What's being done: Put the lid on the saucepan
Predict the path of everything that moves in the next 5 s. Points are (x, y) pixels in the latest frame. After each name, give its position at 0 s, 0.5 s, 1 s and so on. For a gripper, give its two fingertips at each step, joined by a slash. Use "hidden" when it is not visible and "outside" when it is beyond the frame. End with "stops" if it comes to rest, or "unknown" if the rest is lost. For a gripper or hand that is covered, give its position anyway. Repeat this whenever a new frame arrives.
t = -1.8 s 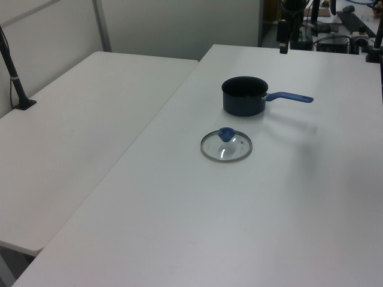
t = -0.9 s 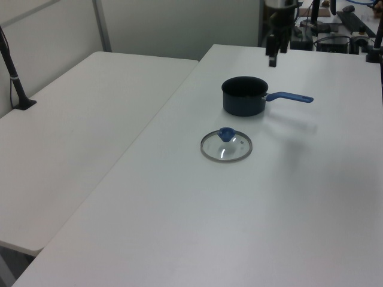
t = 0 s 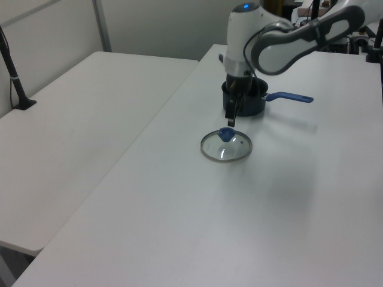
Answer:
glass lid with blue knob: (226, 145) (226, 145) (226, 145) (226, 145) (226, 145) (222, 130) (227, 109) (236, 92) (243, 82) stops
gripper: (236, 111)/(228, 125) (230, 126)/(222, 140) (230, 128)/(222, 143) (227, 129)/(221, 140) (227, 130)/(221, 140) (223, 115)/(216, 125) (231, 94)/(225, 103) (240, 71)/(233, 80) (247, 68)/(240, 77) (250, 70)/(243, 78) (248, 71)/(241, 80)

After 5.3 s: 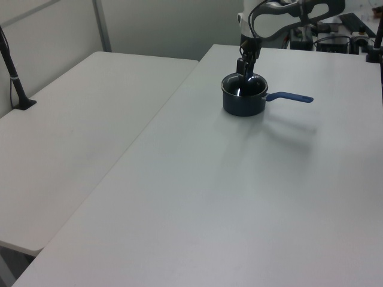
gripper: (248, 72)/(241, 80) (248, 73)/(240, 80) (248, 73)/(240, 80) (249, 73)/(242, 81) (250, 74)/(243, 81) (250, 74)/(242, 82) (250, 74)/(242, 82) (252, 74)/(241, 85) (257, 64)/(247, 73) (272, 56)/(264, 66) (284, 50)/(277, 61)

